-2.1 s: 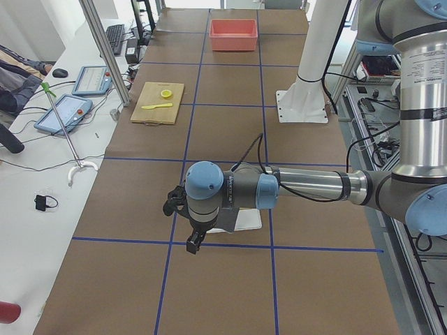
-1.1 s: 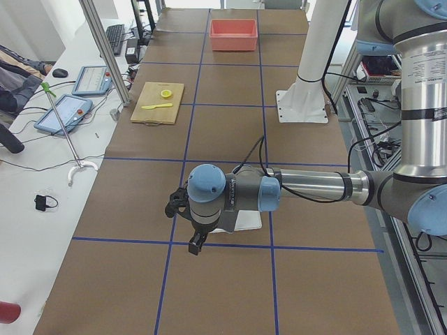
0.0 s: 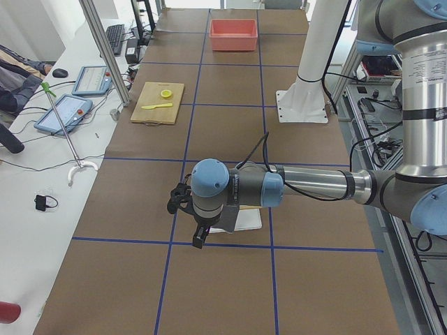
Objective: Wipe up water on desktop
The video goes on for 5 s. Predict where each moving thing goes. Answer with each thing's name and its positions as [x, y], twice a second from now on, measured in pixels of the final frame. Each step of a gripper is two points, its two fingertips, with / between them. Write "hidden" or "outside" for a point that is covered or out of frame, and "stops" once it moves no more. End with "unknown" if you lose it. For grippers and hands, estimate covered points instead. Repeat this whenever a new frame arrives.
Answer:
robot's left gripper: [201, 241]/[211, 216] [203, 241]/[211, 216] [207, 228]/[209, 204] [217, 216]/[217, 194] [222, 217]/[221, 197] [224, 218]/[223, 204] [224, 212]/[224, 208] [224, 212]/[224, 205] [225, 213]/[224, 204] [226, 211]/[226, 206] [230, 207]/[230, 206]
robot's right gripper: [227, 0]/outside [228, 3]/outside [228, 4]/[224, 0] [226, 10]/[222, 5] [225, 12]/[222, 8] stops

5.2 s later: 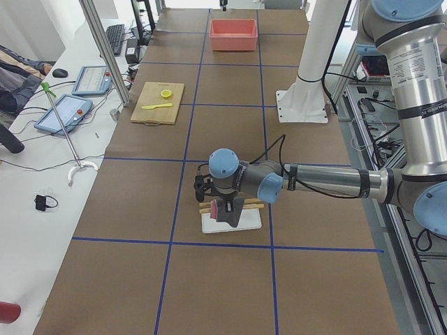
dark grey cloth: [228, 211] [221, 177] [210, 122] [207, 95] [207, 86] [209, 82] [211, 79] [216, 77] [221, 76] stops
robot's left gripper: [229, 201]/[229, 200] [221, 164]/[221, 163] [208, 109]/[208, 108] [207, 84]/[207, 84] [207, 78]/[207, 77] [208, 75]/[208, 74] [211, 71]/[211, 71] [217, 69]/[217, 69] [222, 67]/[222, 67] stops
robot's right gripper: [225, 13]/[221, 9] [221, 16]/[217, 12] [216, 29]/[211, 23] [221, 46]/[213, 40] [227, 57]/[218, 51] [229, 60]/[220, 54] [233, 67]/[224, 60] [234, 70]/[225, 63] [234, 70]/[226, 64] [233, 71]/[227, 67] [231, 69]/[230, 69]

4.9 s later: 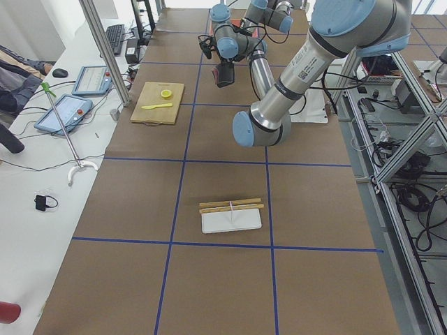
dark grey cloth: [223, 75] [227, 82] [231, 89] [232, 83] [233, 72] [235, 70] [237, 71] [237, 78] [237, 84] [236, 71] [238, 90]
robot's left gripper: [224, 65]/[224, 65] [224, 66]/[222, 62] [211, 79]/[203, 65] [198, 96]/[190, 80] [183, 118]/[177, 100] [173, 151]/[172, 131] [171, 162]/[173, 142] [171, 164]/[172, 144] [166, 173]/[170, 152] stops
robot's right gripper: [231, 69]/[230, 69] [231, 68]/[231, 68] [234, 82]/[234, 81] [240, 93]/[240, 92] [234, 71]/[234, 71] [237, 57]/[237, 57] [241, 78]/[241, 77] [240, 101]/[240, 100] [238, 79]/[238, 79] [238, 69]/[238, 68] [240, 90]/[240, 89]

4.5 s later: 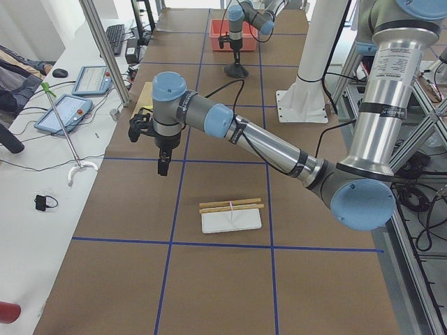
dark grey cloth: [236, 70] [239, 91] [236, 86] [233, 80] [231, 74] [232, 82] [233, 88] [230, 67] [228, 46] [227, 40] [227, 39]
robot's left gripper: [164, 174]/[169, 153] [166, 175]/[171, 154] [170, 179]/[174, 158] [170, 180]/[174, 158] [170, 179]/[174, 158] [170, 179]/[174, 158] [170, 179]/[174, 158] [170, 178]/[174, 157] [174, 186]/[179, 165] [176, 191]/[182, 170] [176, 190]/[182, 169]
robot's right gripper: [238, 69]/[238, 69] [240, 90]/[240, 90] [238, 88]/[238, 87] [235, 62]/[235, 61] [232, 62]/[232, 61] [235, 83]/[235, 83] [236, 90]/[236, 90] [233, 66]/[233, 66] [230, 43]/[230, 42] [225, 18]/[225, 17] [228, 14]/[227, 14]

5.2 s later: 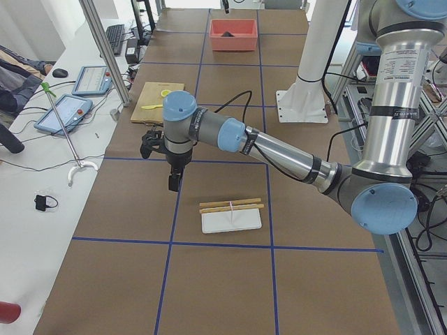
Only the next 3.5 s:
robot's left gripper: [176, 190]/[182, 169] [179, 195]/[185, 173] [184, 208]/[191, 185] [190, 221]/[197, 197] stops
robot's right gripper: [228, 15]/[227, 14] [227, 12]/[225, 5] [225, 6]/outside [223, 5]/outside [222, 1]/outside stops

